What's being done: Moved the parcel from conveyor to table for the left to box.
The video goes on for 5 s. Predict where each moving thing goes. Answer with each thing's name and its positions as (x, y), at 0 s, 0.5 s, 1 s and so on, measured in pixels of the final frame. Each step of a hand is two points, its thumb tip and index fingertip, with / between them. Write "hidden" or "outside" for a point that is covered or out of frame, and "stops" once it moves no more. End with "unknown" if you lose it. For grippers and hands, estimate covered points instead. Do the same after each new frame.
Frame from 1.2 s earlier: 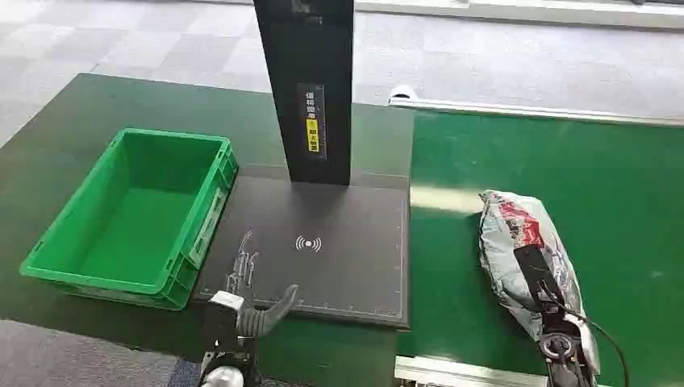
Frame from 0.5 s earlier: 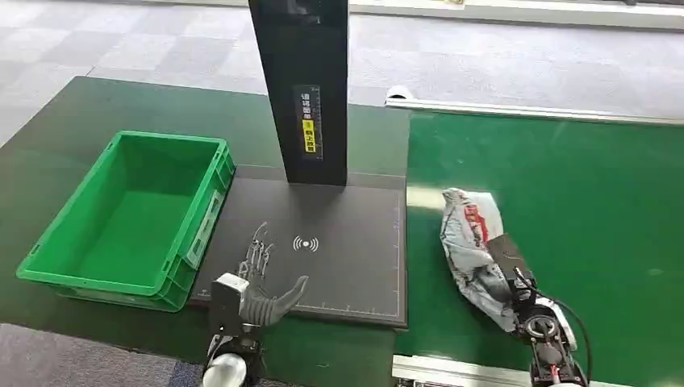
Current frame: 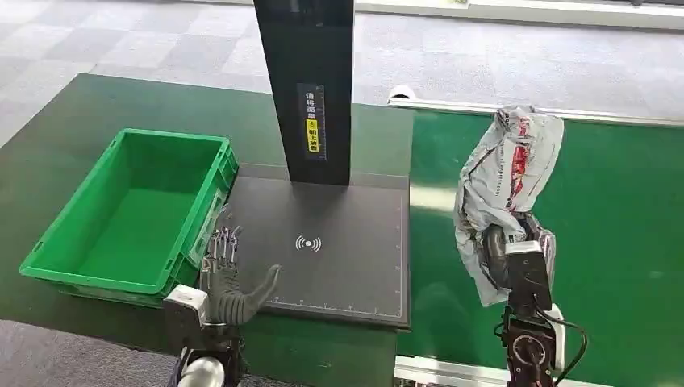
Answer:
grey plastic parcel with red print: (506, 204) (483, 202) (439, 216) (388, 233) (359, 244) (362, 246) (365, 249) (367, 250) (367, 250) (366, 254) (365, 258)
left robot hand: (277, 266)/(228, 206) (255, 258)/(197, 197) (247, 252)/(187, 192) (244, 247)/(182, 189) (254, 245)/(197, 186) (287, 247)/(240, 183) (319, 250)/(283, 180) (352, 265)/(345, 188) (372, 286)/(391, 222) (378, 295)/(395, 260) (371, 289)/(387, 265)
right robot hand: (493, 228)/(520, 216) (470, 234)/(499, 218) (430, 243)/(455, 217) (386, 253)/(406, 215) (381, 253)/(414, 207) (431, 239)/(508, 190) (482, 226)/(602, 173) (506, 223)/(641, 170) (515, 226)/(650, 177) (530, 226)/(666, 183) (533, 226)/(668, 186)

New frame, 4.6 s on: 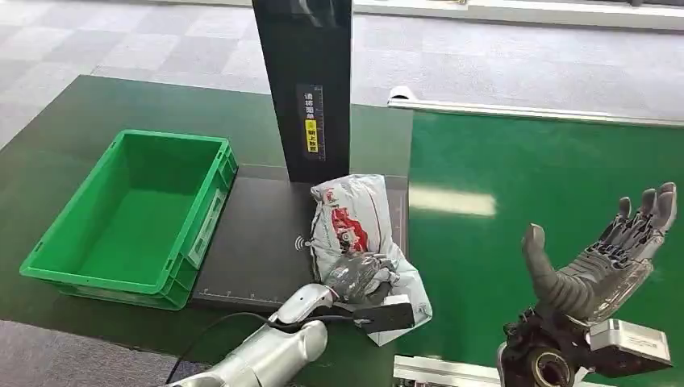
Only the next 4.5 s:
grey plastic parcel with red print: (366, 255) (364, 259) (236, 206) (143, 162) (184, 154) (176, 150) (123, 130) (134, 141) (145, 153) (152, 160)
left robot hand: (378, 295)/(393, 266) (370, 288)/(386, 265) (255, 250)/(231, 223) (170, 210)/(120, 180) (196, 169)/(169, 145) (190, 156)/(168, 137) (161, 117)/(135, 104) (160, 124)/(126, 94) (159, 131)/(117, 85) (158, 135)/(111, 79)
right robot hand: (533, 226)/(670, 184) (533, 226)/(668, 186) (545, 242)/(672, 214) (551, 253)/(675, 231) (535, 244)/(665, 209) (518, 236)/(637, 200) (514, 242)/(627, 208) (512, 244)/(624, 209) stops

